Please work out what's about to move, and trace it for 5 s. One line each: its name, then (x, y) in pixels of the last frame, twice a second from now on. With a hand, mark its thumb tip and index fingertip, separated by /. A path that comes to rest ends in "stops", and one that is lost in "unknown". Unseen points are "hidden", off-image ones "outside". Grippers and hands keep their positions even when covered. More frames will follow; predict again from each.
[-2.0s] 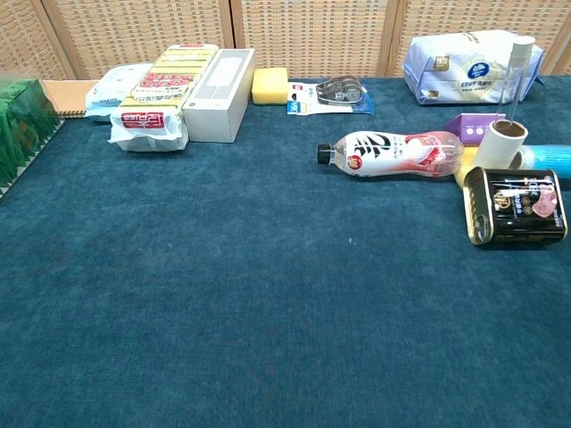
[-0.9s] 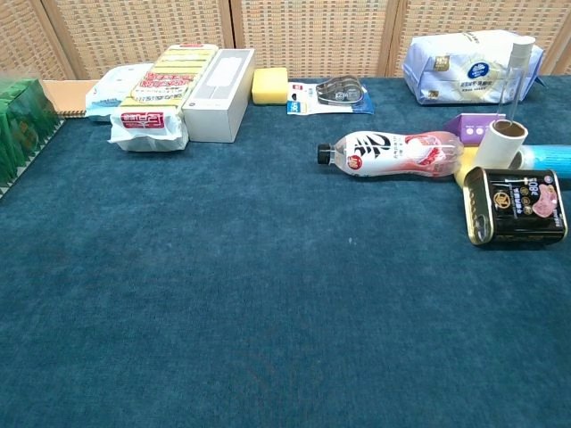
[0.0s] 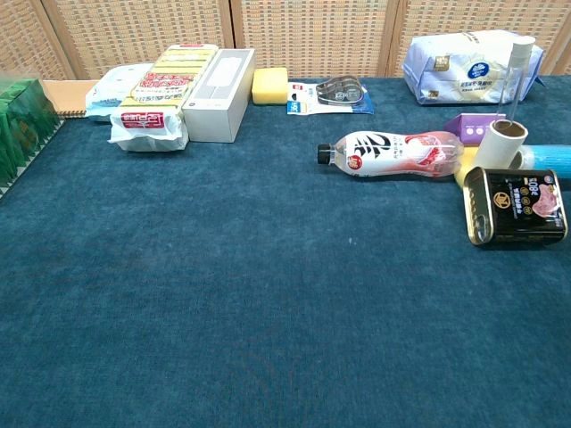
five-fingered robot hand: outside outside (567, 139)/(569, 76) (565, 133)/(569, 69) (559, 123)/(569, 59) (537, 127)/(549, 64) (516, 129)/(530, 68) (506, 131)/(521, 70) (502, 134)/(514, 77) (496, 136)/(505, 84) (492, 135)/(499, 86)

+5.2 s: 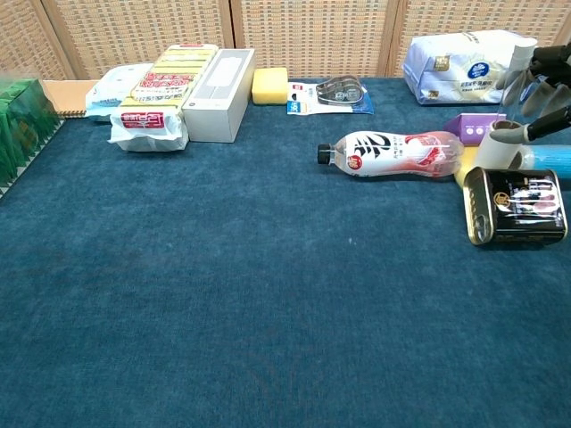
clear test tube with white cap: (511, 94) (512, 94) (517, 100) (527, 106) (525, 107) (518, 107) (510, 101) (507, 96) (504, 92) (502, 85) (501, 77)
five-fingered robot hand: (491, 135)/(496, 86) (492, 133)/(498, 91) (489, 133)/(497, 100) (486, 127)/(497, 101) (480, 123)/(497, 102) (472, 120)/(494, 103) (463, 114)/(490, 98) (459, 107)/(490, 96) (456, 102)/(488, 92) (453, 94)/(486, 84) (449, 80)/(484, 72)

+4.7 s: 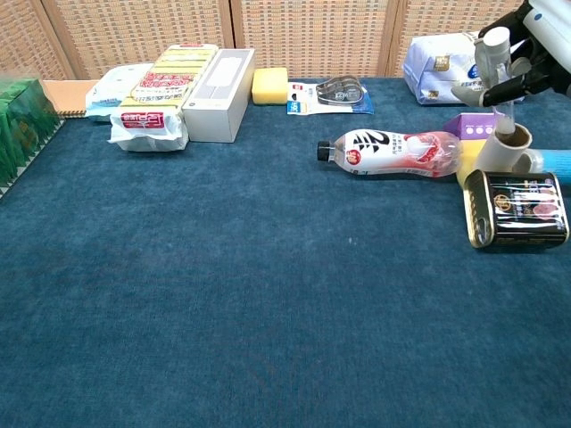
clear test tube with white cap: (501, 83) (501, 72) (507, 62) (510, 45) (538, 41) hidden hidden hidden hidden hidden hidden
five-fingered robot hand: (451, 90)/(485, 81) (447, 73)/(484, 65) (448, 54)/(487, 47) (451, 26)/(493, 17) (474, 16)/(517, 5) (531, 16)/(562, 4) outside outside outside outside outside

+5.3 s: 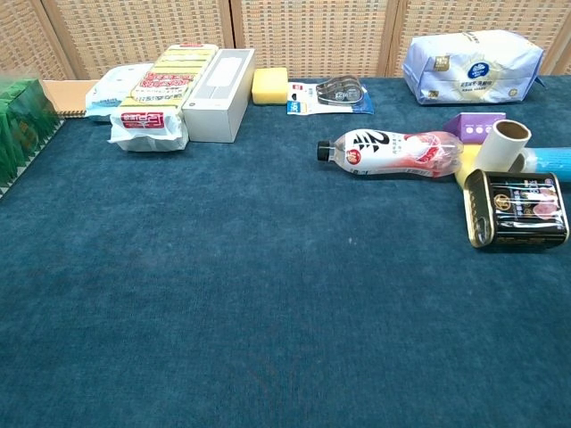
clear test tube with white cap: hidden hidden (558, 44) (529, 41) (513, 37) (507, 33) (513, 29) (517, 35) (514, 46) (511, 55) (510, 62)
five-fingered robot hand: outside (536, 0)/(569, 0) outside (473, 0)/(514, 0) (458, 0)/(498, 0) (453, 0)/(491, 0) (460, 0)/(497, 0) (464, 0)/(499, 0) (459, 7)/(494, 3) (454, 19)/(489, 10) (450, 30)/(487, 21)

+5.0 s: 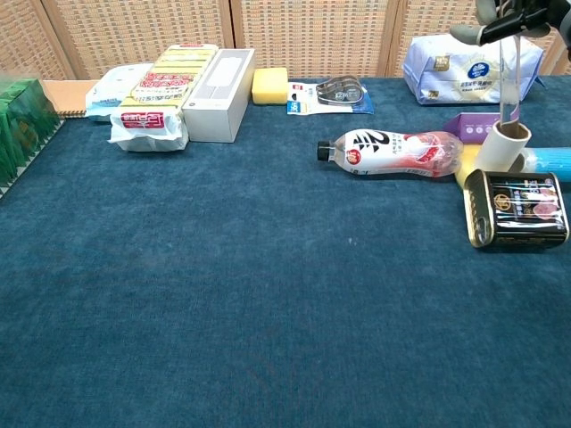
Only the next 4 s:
clear test tube with white cap: (510, 62) (512, 65) (513, 70) (518, 78) (515, 92) stops
five-fingered robot hand: (450, 30)/(487, 21) (453, 36)/(490, 27) (454, 45)/(489, 37) (463, 58)/(492, 46) (479, 63)/(503, 50) (509, 48)/(521, 32) (534, 37)/(536, 23) outside outside

